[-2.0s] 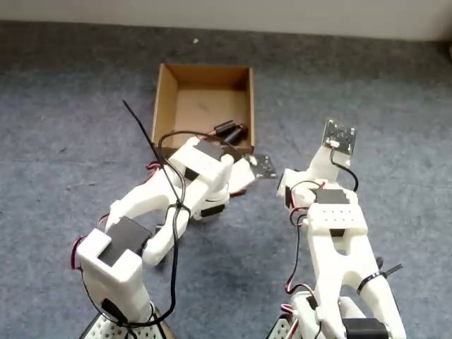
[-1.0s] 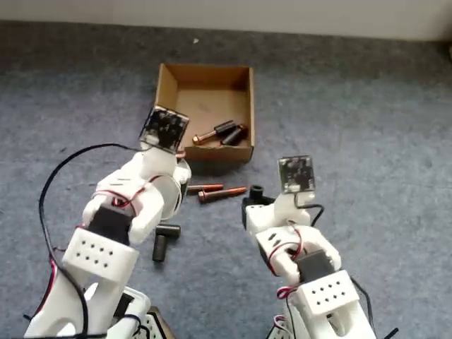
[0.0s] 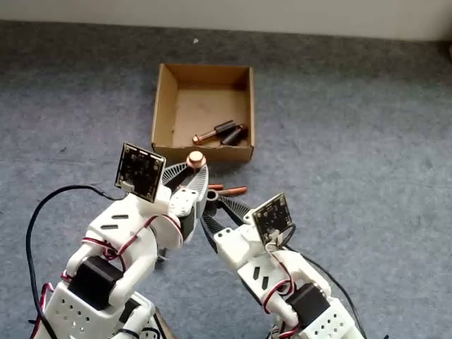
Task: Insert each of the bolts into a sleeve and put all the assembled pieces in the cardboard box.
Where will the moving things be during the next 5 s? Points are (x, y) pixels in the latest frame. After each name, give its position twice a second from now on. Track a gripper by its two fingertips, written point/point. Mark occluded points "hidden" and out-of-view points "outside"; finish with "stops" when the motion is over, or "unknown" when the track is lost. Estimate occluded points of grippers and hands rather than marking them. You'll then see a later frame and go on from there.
copper bolt: (197, 169) (205, 175) (207, 177) (209, 181) (210, 186) (213, 192) (229, 190) (247, 169) (251, 136) (239, 128) (229, 124)
black sleeve: (211, 202) (211, 202) (211, 202) (211, 203) (209, 202) (212, 202) (228, 196) (245, 174) (249, 141) (238, 133) (231, 131)
left gripper: (191, 164)/(206, 166) (198, 167)/(214, 170) (201, 167)/(216, 170) (203, 173)/(218, 176) (202, 180)/(226, 187) (187, 182)/(220, 194) (137, 187)/(174, 195) (96, 202)/(132, 200) (100, 212)/(134, 211) stops
right gripper: (203, 210)/(219, 200) (203, 210)/(219, 200) (203, 210)/(219, 200) (203, 210)/(219, 201) (203, 209)/(218, 199) (206, 206)/(222, 196) (220, 196)/(238, 189) (235, 173)/(254, 169) (236, 139)/(258, 135) (227, 125)/(248, 121) (210, 138)/(230, 132)

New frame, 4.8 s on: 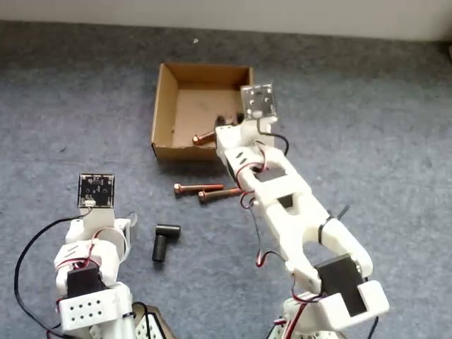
copper bolt: (230, 126) (227, 121) (225, 115) stops
black sleeve: (230, 132) (232, 128) (234, 124) stops
black sleeve: (168, 230) hidden hidden hidden hidden hidden hidden hidden (275, 192) stops
left gripper: (101, 214)/(135, 213) (96, 215)/(129, 214) (91, 215)/(123, 214) (88, 215)/(120, 214) (88, 215)/(120, 214) (88, 215)/(120, 214) (90, 213)/(123, 211) (93, 210)/(126, 208) (118, 194)/(155, 193) (160, 185)/(195, 180) (173, 197)/(202, 183)
right gripper: (220, 119)/(240, 116) (195, 165)/(216, 157) (171, 211)/(192, 198) (158, 238)/(177, 223) (161, 237)/(176, 224) (165, 237)/(174, 224) (205, 216)/(217, 208) (245, 196)/(259, 193) (267, 190)/(282, 190) stops

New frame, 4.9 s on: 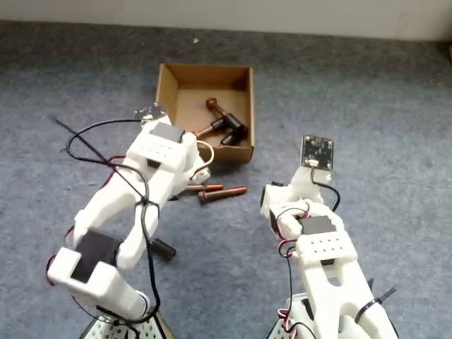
copper bolt: (198, 188) (198, 185) (195, 185) (181, 191) (175, 187) (168, 183) (175, 179) (175, 174) (180, 175) (186, 180) (189, 183)
black sleeve: (276, 190) (276, 190) (276, 190) (276, 190) (276, 192) (275, 194) (271, 189) (244, 190) (220, 209) (211, 215) (210, 215)
copper bolt: (222, 194) (222, 194) (224, 198) (231, 218) stops
left gripper: (172, 198)/(203, 184) (177, 194)/(201, 179) (182, 188)/(197, 178) (176, 191)/(187, 184) (170, 185)/(182, 178) (165, 179)/(177, 173) (172, 183)/(185, 178) (169, 175)/(182, 169) (174, 176)/(187, 171) (181, 180)/(194, 175) (183, 183)/(196, 178)
right gripper: (268, 189)/(284, 189) (268, 189)/(284, 189) (268, 189)/(284, 189) (268, 189)/(284, 189) (267, 191)/(284, 192) (266, 193)/(283, 194) (263, 187)/(279, 187) (235, 190)/(252, 185) (212, 212)/(228, 203) (201, 219)/(217, 208) (200, 220)/(216, 206)

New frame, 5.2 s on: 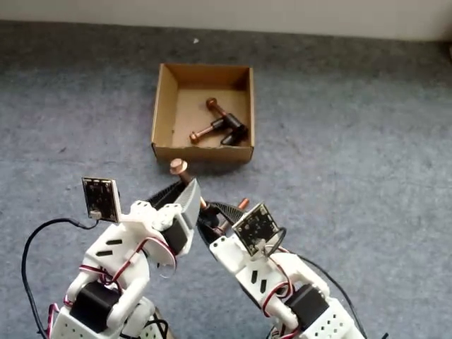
black sleeve: (233, 122) (233, 122) (233, 122) (233, 122) (233, 122) (233, 122) (233, 122) (232, 122) (228, 123) (225, 123) (223, 123)
copper bolt: (189, 184) (191, 187) (206, 199) (213, 203) (225, 194) (248, 181) (235, 143) (217, 117) (206, 117) (196, 117) (190, 117)
black sleeve: (209, 215) (208, 218) (209, 215) (213, 209) (226, 200) (248, 187) (236, 149) (223, 123) hidden hidden (198, 141)
left gripper: (183, 183)/(196, 178) (186, 188)/(199, 184) (195, 197)/(215, 199) (185, 195)/(215, 196) (154, 191)/(182, 191) (112, 203)/(132, 204) (104, 207)/(121, 209) (102, 208)/(117, 210) (93, 207)/(108, 208) (83, 207)/(99, 207) (81, 206)/(95, 206)
right gripper: (199, 221)/(215, 206) (199, 224)/(214, 207) (202, 219)/(217, 203) (205, 208)/(222, 195) (216, 198)/(234, 189) (239, 183)/(259, 178) (224, 145)/(244, 140) (205, 128)/(226, 121) (193, 152)/(214, 144) (182, 176)/(203, 167) (153, 228)/(173, 215)

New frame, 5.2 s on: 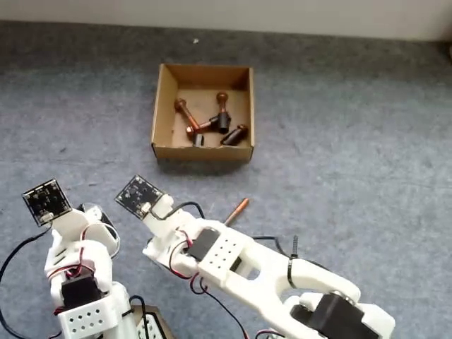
black sleeve: hidden (163, 249) hidden hidden hidden (275, 184) (293, 182) (300, 182) (302, 183) stops
left gripper: (82, 206)/(95, 206) (82, 206)/(95, 206) (82, 206)/(95, 206) (86, 204)/(99, 205) (96, 201)/(106, 202) (106, 198)/(114, 198) (141, 181)/(148, 181) (177, 176)/(183, 179) (210, 189)/(220, 194) (226, 200)/(239, 206) (226, 205)/(239, 209)
right gripper: (150, 243)/(168, 227) (155, 256)/(170, 238) (157, 253)/(168, 238) (176, 240)/(186, 230) (221, 213)/(235, 210) (266, 186)/(283, 190) (283, 183)/(300, 189) (290, 182)/(307, 189) (293, 183)/(309, 190) stops

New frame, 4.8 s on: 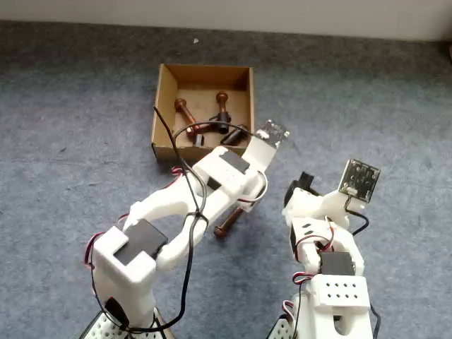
copper bolt: (231, 218) (217, 221) (157, 208) (151, 208) (166, 204) stops
left gripper: (229, 204)/(244, 210) (221, 206)/(230, 209) (150, 186)/(161, 186) (136, 188)/(146, 185) (143, 194)/(152, 186) (143, 195)/(162, 186) (142, 187)/(186, 189) (145, 169)/(153, 189) (164, 188)/(166, 232) (177, 197)/(178, 218) (179, 200)/(179, 213)

